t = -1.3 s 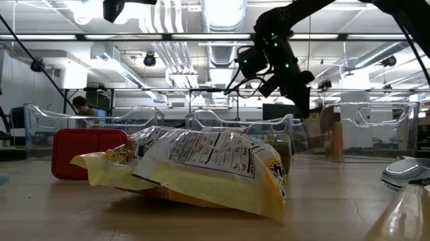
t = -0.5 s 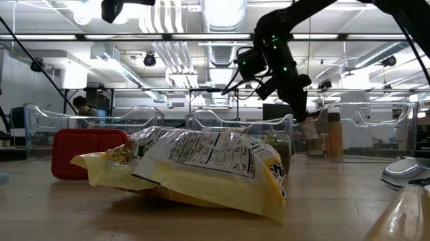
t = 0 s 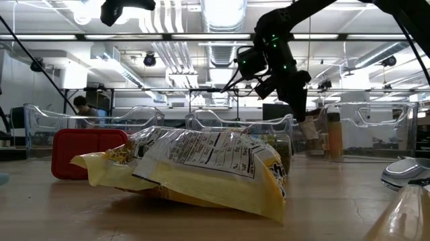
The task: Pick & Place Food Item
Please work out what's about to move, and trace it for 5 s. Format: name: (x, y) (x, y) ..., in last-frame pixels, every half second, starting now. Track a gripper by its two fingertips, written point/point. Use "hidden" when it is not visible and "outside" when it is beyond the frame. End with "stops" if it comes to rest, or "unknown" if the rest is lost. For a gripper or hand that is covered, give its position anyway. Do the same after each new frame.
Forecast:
robot's left gripper: (154, 8)/(155, 5) (154, 9)/(155, 5) (157, 2)/outside (155, 13)/(156, 9) (155, 7)/(156, 3) outside outside stops
robot's right gripper: (303, 120)/(302, 120) (307, 116)/(306, 117) (306, 68)/(307, 71) (326, 37)/(334, 42) (366, 49)/(383, 50) outside outside outside outside outside outside

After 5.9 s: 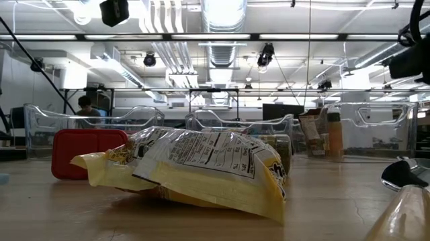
red food box: hidden hidden hidden (426, 148) (424, 148) (422, 149) (414, 123) (382, 47) (320, 7) hidden hidden
robot's right gripper: outside outside outside outside outside outside outside (405, 38)/(415, 47) outside/(334, 12) outside outside

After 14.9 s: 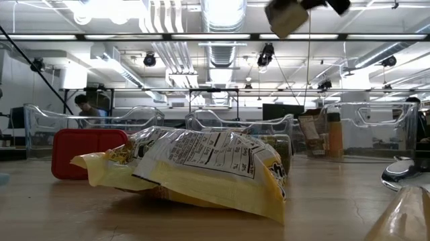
red food box: (287, 16) (315, 68) (337, 114) (333, 129) (326, 133) (329, 137) stops
clear plastic bin: (239, 134) (239, 134) (239, 134) (239, 134) (239, 134) (239, 134) (239, 134) (239, 134) (232, 133) stops
robot's left gripper: outside outside outside outside outside outside outside outside outside outside (144, 20)/outside
robot's right gripper: (274, 9)/(284, 18) (317, 72)/(327, 77) (325, 107)/(336, 111) (318, 124)/(329, 126) (317, 130)/(329, 133) (319, 134)/(331, 136) (319, 135)/(331, 136) (313, 136)/(338, 140) (311, 114)/(333, 115) (307, 80)/(328, 88) (336, 40)/(357, 49)

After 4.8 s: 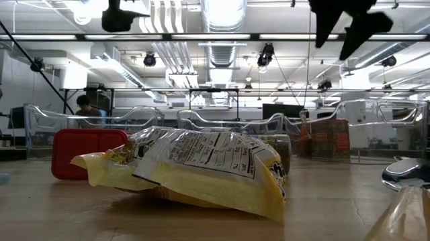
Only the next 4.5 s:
metal utensil: (412, 161) (412, 161) (412, 161) (412, 161) (412, 161) (408, 155) (402, 149) (399, 145) hidden hidden
robot's left gripper: (148, 16)/outside (142, 4)/outside outside outside (169, 9)/outside (175, 3)/outside (176, 8)/outside outside outside outside
robot's right gripper: (319, 48)/(341, 60) (366, 30)/(383, 42) outside outside outside outside outside (412, 108)/(414, 109) outside outside

